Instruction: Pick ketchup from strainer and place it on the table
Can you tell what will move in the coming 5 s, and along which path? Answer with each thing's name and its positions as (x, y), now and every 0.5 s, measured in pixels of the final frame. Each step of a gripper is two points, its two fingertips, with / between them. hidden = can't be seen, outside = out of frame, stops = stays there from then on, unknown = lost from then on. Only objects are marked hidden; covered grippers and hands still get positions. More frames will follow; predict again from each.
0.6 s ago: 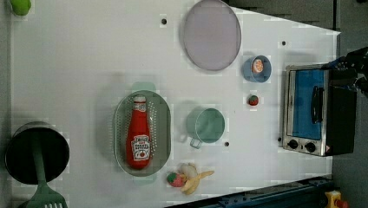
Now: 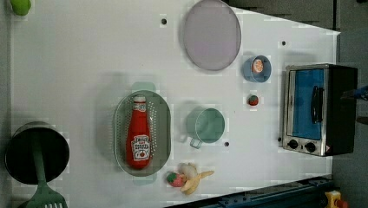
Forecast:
red ketchup bottle: (139, 136) (139, 136) (139, 136) (139, 136) (139, 136) (139, 136) (142, 140) (145, 144) (158, 143) (193, 129) (225, 117)
black robot gripper: (342, 95)/(357, 120) (253, 119)/(263, 134) (177, 139)/(185, 146) (145, 147)/(157, 150) (131, 150)/(147, 150) (127, 145)/(147, 145) (130, 148)/(148, 148) (133, 151)/(150, 151) (145, 149)/(162, 150) (180, 134)/(194, 136) (216, 118)/(230, 124)

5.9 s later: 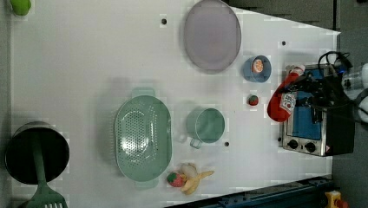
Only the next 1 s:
red ketchup bottle: (285, 96) (260, 102) (240, 110)
black robot gripper: (282, 90)/(296, 102) (256, 97)/(268, 108) (239, 106)/(255, 119)

